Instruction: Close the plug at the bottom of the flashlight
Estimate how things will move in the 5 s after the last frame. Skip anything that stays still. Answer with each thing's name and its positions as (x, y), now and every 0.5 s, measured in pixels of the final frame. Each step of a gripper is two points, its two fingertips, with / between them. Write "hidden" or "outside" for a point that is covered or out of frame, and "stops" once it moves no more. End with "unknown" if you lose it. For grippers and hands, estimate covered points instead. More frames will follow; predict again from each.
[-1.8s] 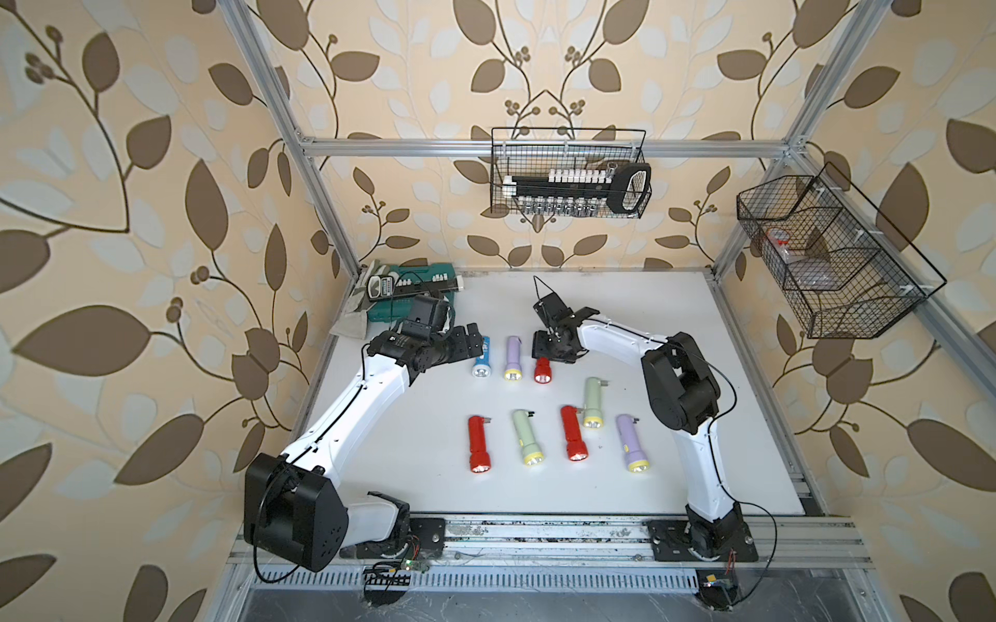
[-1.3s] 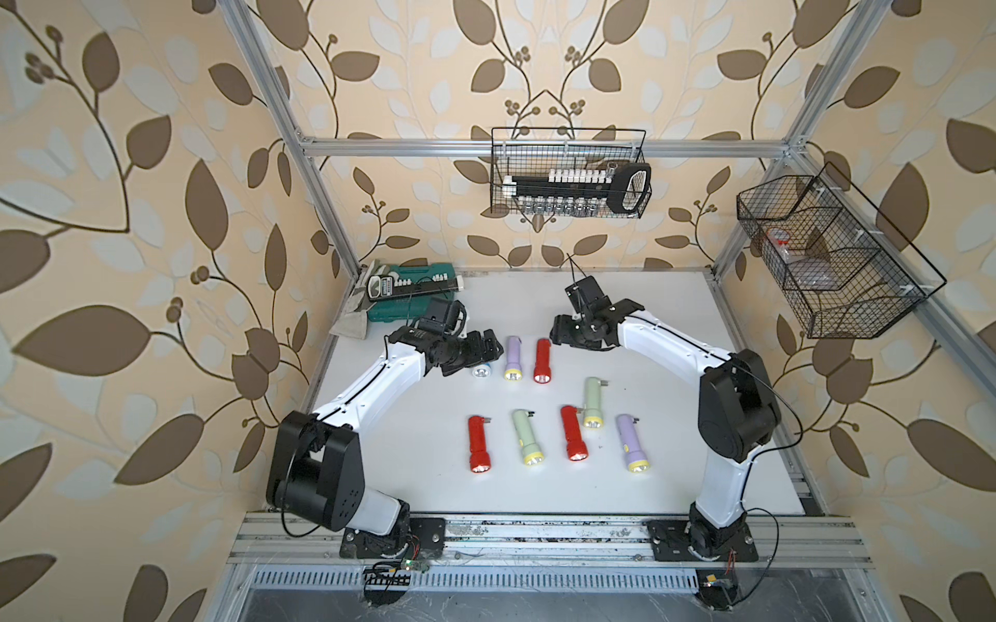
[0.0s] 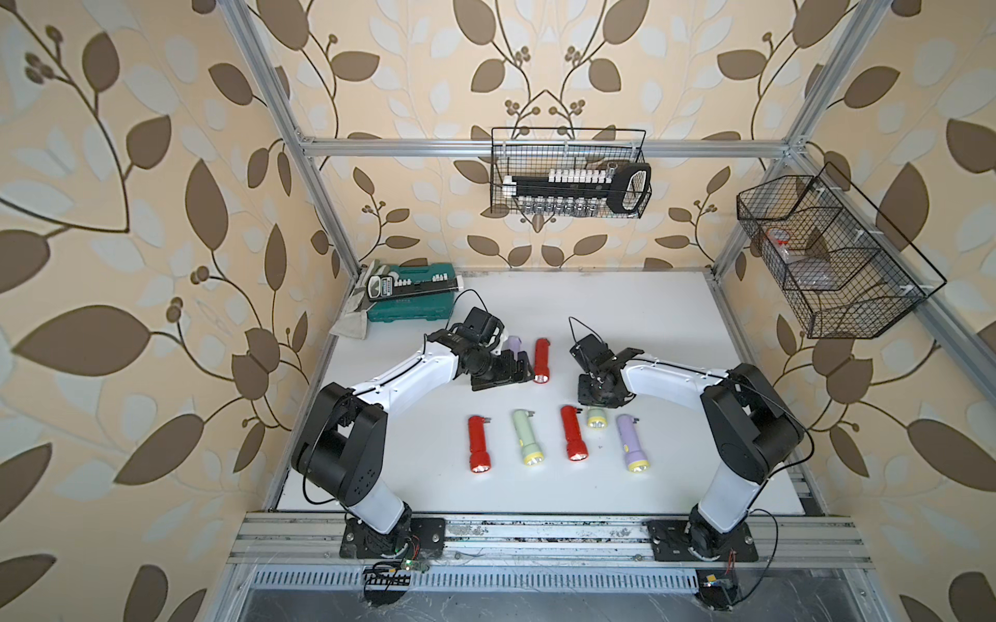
pale green flashlight: (593, 403) (592, 401) (586, 386) (578, 380) (571, 378) (567, 379) (565, 380) (564, 380) (570, 375) (587, 358) (605, 342)
robot's left gripper: (500, 383)/(534, 377) (500, 382)/(534, 376) (500, 381)/(534, 375) (508, 360)/(537, 349) (530, 367)/(547, 345) (540, 367)/(547, 348) (541, 370)/(546, 354) (541, 372)/(545, 359) (541, 367)/(543, 362) (530, 355)/(535, 346) (482, 329)/(515, 316)
robot's right gripper: (587, 398)/(603, 399) (588, 395)/(600, 396) (574, 373)/(586, 371) (564, 359)/(573, 351) (550, 380)/(557, 367) (547, 376)/(554, 364) (545, 375)/(553, 363) (545, 377)/(552, 365) (547, 375)/(555, 363) (550, 373)/(559, 362) (591, 327)/(603, 324)

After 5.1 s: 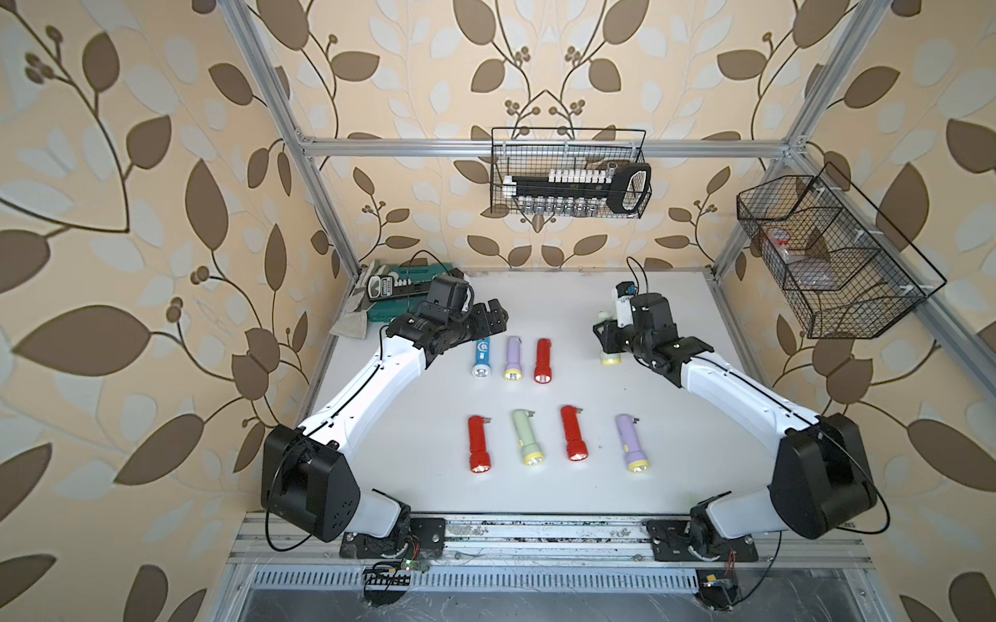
pale green flashlight: (608, 339) (595, 348) (582, 357) stops
lavender flashlight: (630, 443) (630, 443) (630, 443) (630, 443) (630, 443) (630, 443) (630, 443) (621, 424) (604, 392) (581, 371) (557, 370)
robot's left gripper: (469, 327)/(504, 316) (445, 337)/(483, 328) (450, 338)/(487, 329) (455, 339)/(491, 330) (487, 355)/(522, 349) (519, 383)/(554, 382) (519, 383)/(554, 382) (519, 383)/(553, 382) (519, 382)/(553, 381) (518, 365)/(553, 362) (517, 358)/(541, 340)
robot's right gripper: (597, 329)/(608, 328) (578, 349)/(588, 351) (570, 353)/(581, 355) (570, 351)/(584, 355) (580, 331)/(597, 333) (616, 395)/(640, 396) (621, 439)/(644, 440) (620, 438)/(633, 439) (606, 412)/(618, 411) (567, 354)/(577, 350) (538, 374)/(546, 364)

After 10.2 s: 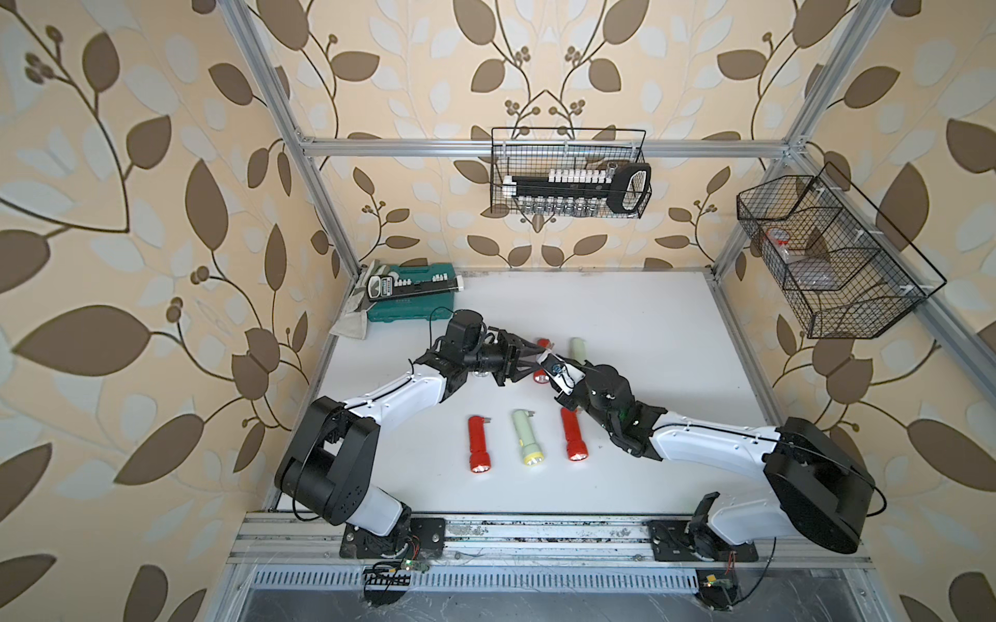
lavender flashlight: (563, 372) (565, 372) (568, 371) (585, 364) (608, 360) stops
robot's left gripper: (542, 365)/(545, 351) (543, 361)/(545, 354) (532, 363)/(536, 350) (502, 340)/(518, 318) (458, 345)/(492, 330) (460, 346)/(493, 331) (461, 347)/(495, 332) (465, 346)/(497, 330) (470, 385)/(500, 367) (473, 392)/(504, 376) (473, 392)/(504, 376)
robot's right gripper: (547, 369)/(556, 359) (551, 366)/(560, 357) (554, 366)/(563, 356) (566, 366)/(576, 358) (612, 347)/(623, 347) (603, 350)/(614, 352) (600, 356)/(617, 359) (602, 333)/(622, 335) (571, 395)/(592, 390) (564, 427)/(584, 423) (563, 430)/(580, 427)

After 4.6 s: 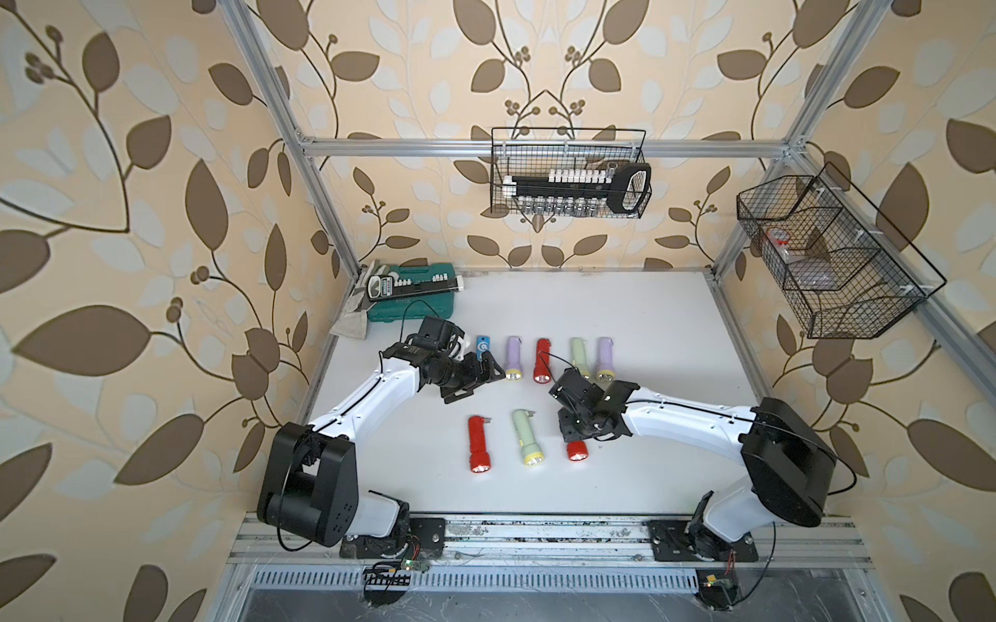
red flashlight: (573, 432) (575, 418) (578, 404) (580, 394) (583, 388) stops
robot's left gripper: (473, 392)/(504, 376) (473, 392)/(504, 376) (477, 391)/(506, 373) (504, 370)/(527, 346) (528, 368)/(537, 347) (549, 374)/(555, 350) (558, 374)/(561, 354) (555, 377)/(559, 358) (554, 378)/(559, 360) (560, 382)/(563, 367) (563, 376)/(565, 368)
robot's right gripper: (564, 428)/(583, 425) (564, 429)/(579, 426) (565, 414)/(577, 411) (558, 382)/(568, 376) (566, 387)/(574, 376) stops

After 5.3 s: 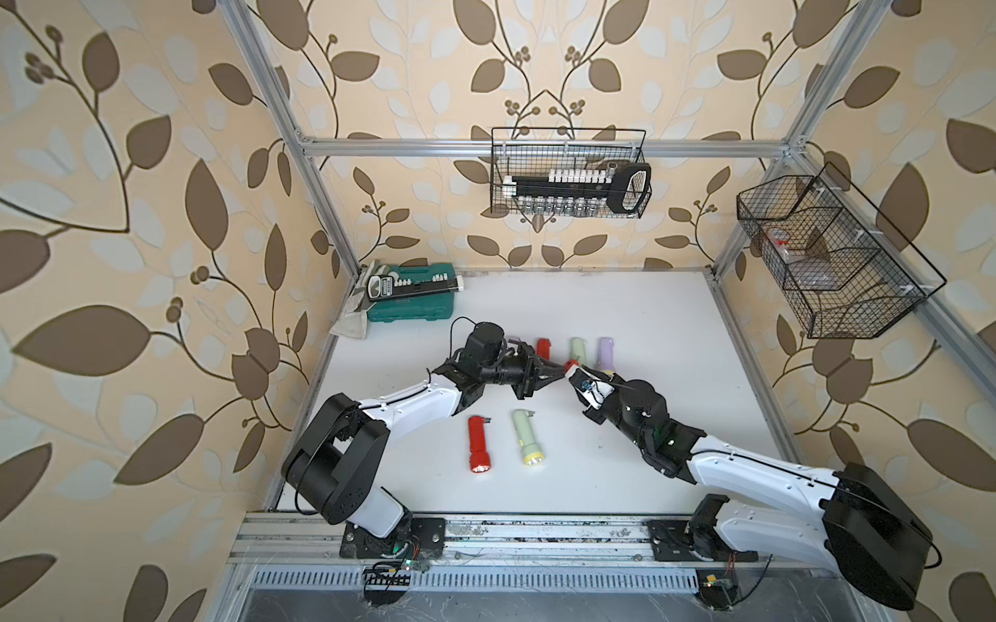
red flashlight: (591, 386) (589, 387) (587, 387) (587, 387) (589, 385) (591, 384) (597, 384) (609, 384) (613, 416) (610, 427) (608, 426)
robot's left gripper: (564, 375)/(565, 370) (560, 378)/(567, 358) (562, 372)/(565, 360) (562, 373)/(566, 359) (563, 371)/(566, 361) (563, 369)/(565, 362) (511, 348)/(525, 327) (464, 343)/(499, 331) (452, 342)/(490, 333) stops
robot's right gripper: (572, 380)/(581, 369) (568, 383)/(577, 371) (568, 379)/(577, 367) (567, 378)/(576, 366) (570, 376)/(579, 365) (572, 375)/(582, 364) (573, 381)/(583, 371) (598, 377)/(611, 374) (603, 415)/(615, 416) (601, 424)/(613, 426) (596, 421)/(615, 424)

